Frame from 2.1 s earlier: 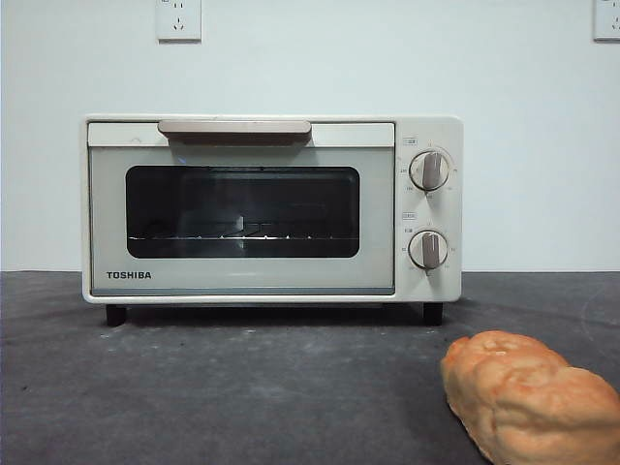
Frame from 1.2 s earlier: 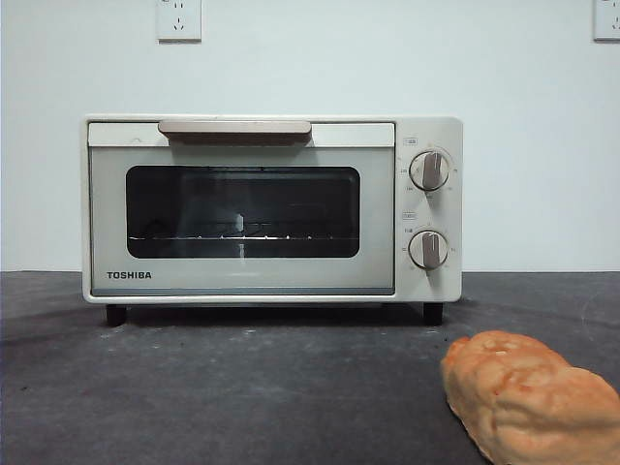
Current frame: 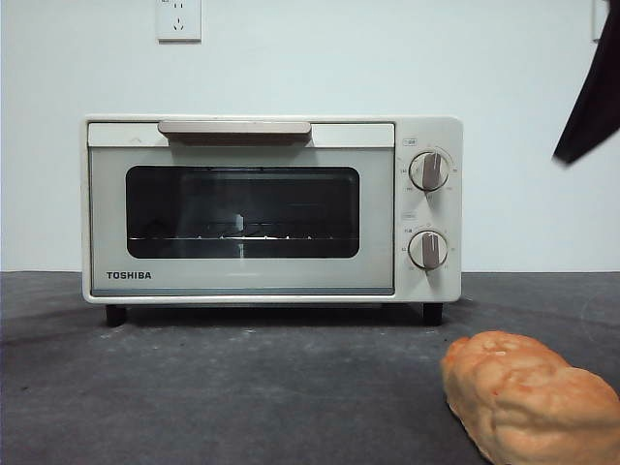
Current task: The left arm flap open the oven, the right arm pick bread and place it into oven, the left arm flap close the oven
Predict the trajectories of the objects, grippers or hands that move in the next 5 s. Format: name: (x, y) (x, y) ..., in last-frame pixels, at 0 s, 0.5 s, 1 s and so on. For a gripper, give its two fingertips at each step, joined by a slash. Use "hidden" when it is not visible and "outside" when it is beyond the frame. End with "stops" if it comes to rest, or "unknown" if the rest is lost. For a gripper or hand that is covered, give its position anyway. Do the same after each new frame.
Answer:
golden bread loaf: (536, 405) (536, 405) (533, 404) (485, 260) (467, 76) (497, 50) (499, 51) (495, 49) (460, 71) (363, 138) (305, 199)
oven door with glass window: (241, 208) (241, 208) (241, 208) (241, 208) (241, 208) (241, 208) (239, 210) (228, 243) (226, 317) stops
left gripper: outside outside outside (24, 27)/(30, 19) (171, 59)/(177, 52) (217, 123)/(224, 119) (233, 126)/(240, 122) (206, 204)/(216, 198) (152, 186)/(163, 180) (77, 114)/(85, 108) outside
right gripper: (560, 160)/(618, 179) (460, 332)/(573, 345) (456, 396)/(539, 388) (418, 244)/(500, 245) (403, 78)/(481, 76) (430, 49)/(510, 50) (432, 51)/(511, 52) (428, 48)/(508, 50) (399, 70)/(474, 71) (319, 133)/(379, 135) (272, 190)/(326, 194)

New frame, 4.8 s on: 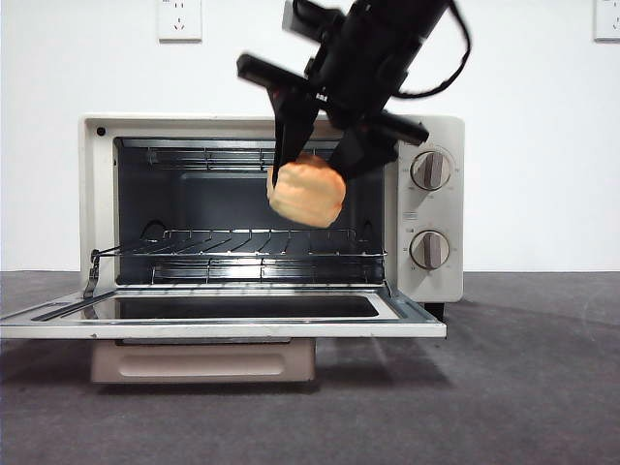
golden bread loaf: (306, 191) (304, 212) (303, 226) (303, 226) (303, 226) (303, 226) (303, 226) (303, 226) (306, 215) (304, 205) (305, 216)
oven door with glass window: (227, 316) (227, 316) (227, 316) (227, 316) (227, 316) (227, 316) (227, 316) (227, 316) (225, 282) (234, 213) (241, 208)
left gripper: outside outside outside outside (15, 159)/(25, 151) (12, 241)/(21, 233) (16, 317)/(24, 309) (35, 352)/(44, 344) (53, 322)/(61, 312) (78, 259)/(83, 250) (81, 218)/(86, 210)
right gripper: (274, 184)/(324, 185) (269, 201)/(330, 209) (267, 209)/(337, 221) (273, 156)/(348, 172) (314, 61)/(390, 85) (386, 37)/(458, 61) (430, 88)/(500, 105) (426, 90)/(496, 108) (426, 90)/(496, 108) (426, 90)/(496, 108) (423, 86)/(493, 105)

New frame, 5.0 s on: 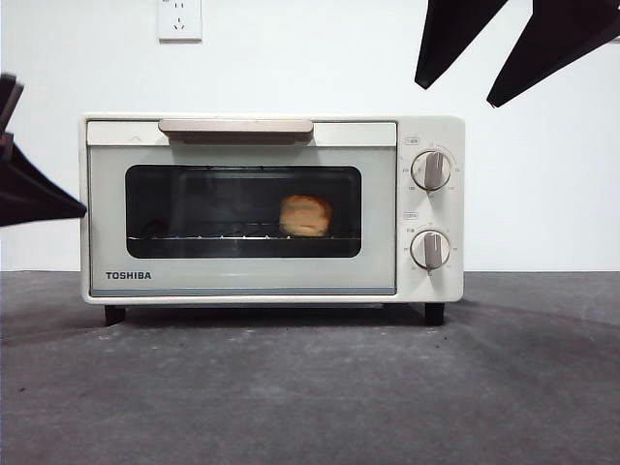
left gripper: (81, 216)/(86, 208) (40, 139)/(46, 131) (0, 45)/(4, 37) (0, 46)/(5, 39) (0, 46)/(5, 39) outside outside outside outside outside outside
right gripper: (422, 86)/(493, 105) (404, 70)/(476, 92) (368, 36)/(440, 75) (400, 52)/(415, 62) (404, 55)/(412, 60) stops

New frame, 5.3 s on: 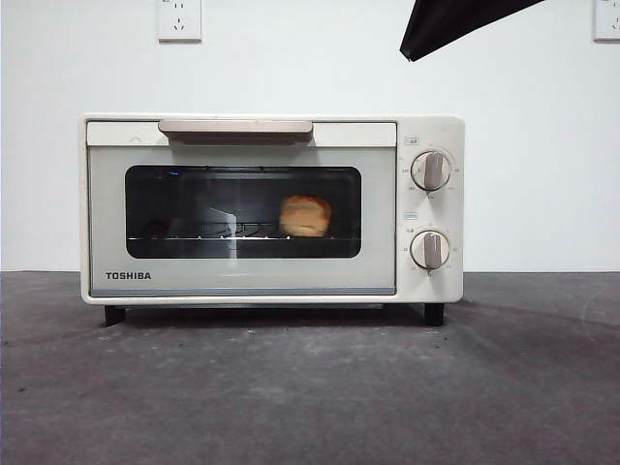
right gripper: (405, 55)/(412, 60) (413, 45)/(420, 50) outside outside outside outside outside outside outside outside outside

